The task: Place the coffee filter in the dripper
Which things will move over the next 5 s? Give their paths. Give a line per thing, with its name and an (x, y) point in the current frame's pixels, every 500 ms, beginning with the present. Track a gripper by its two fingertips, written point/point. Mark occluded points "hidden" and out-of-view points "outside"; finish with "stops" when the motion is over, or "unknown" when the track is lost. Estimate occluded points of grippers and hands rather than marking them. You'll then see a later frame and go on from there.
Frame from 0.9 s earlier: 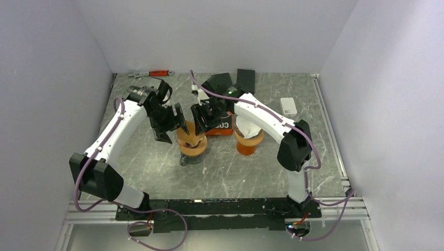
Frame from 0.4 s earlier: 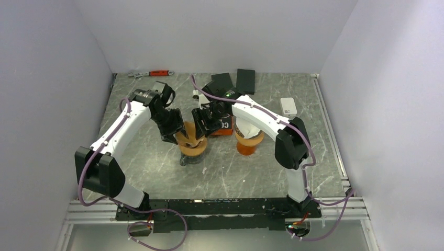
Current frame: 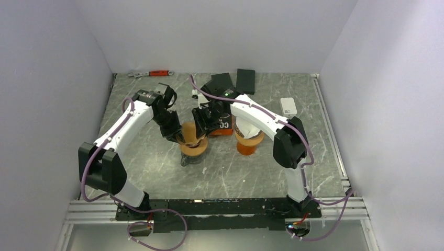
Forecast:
robot's left gripper: (182, 143)/(184, 142) (180, 141)/(185, 139) (175, 144)/(187, 139) (174, 142)/(186, 137) (175, 140)/(184, 136) (176, 143)/(181, 141) (175, 144)/(182, 141) (171, 135)/(185, 129) (161, 123)/(179, 114) (151, 123)/(170, 113) (136, 124)/(157, 116)
robot's right gripper: (197, 138)/(204, 136) (198, 136)/(203, 135) (197, 136)/(204, 134) (194, 134)/(203, 132) (197, 134)/(203, 132) (197, 133)/(202, 132) (198, 135)/(203, 134) (194, 125)/(205, 122) (207, 97)/(222, 94) (240, 79)/(260, 83) (282, 96)/(303, 103)

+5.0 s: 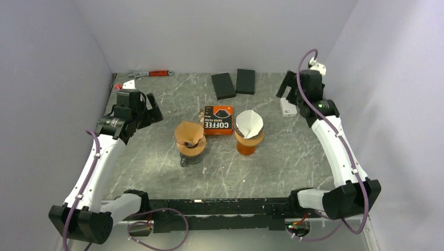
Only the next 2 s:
robot's left gripper: (139, 122)/(159, 114) (130, 137)/(150, 132) (138, 139)/(158, 137) (141, 128)/(159, 127) (138, 126)/(157, 124)
robot's right gripper: (281, 90)/(301, 98) (288, 119)/(307, 126) (285, 127)/(304, 133) (283, 125)/(302, 128) (280, 123)/(298, 125)

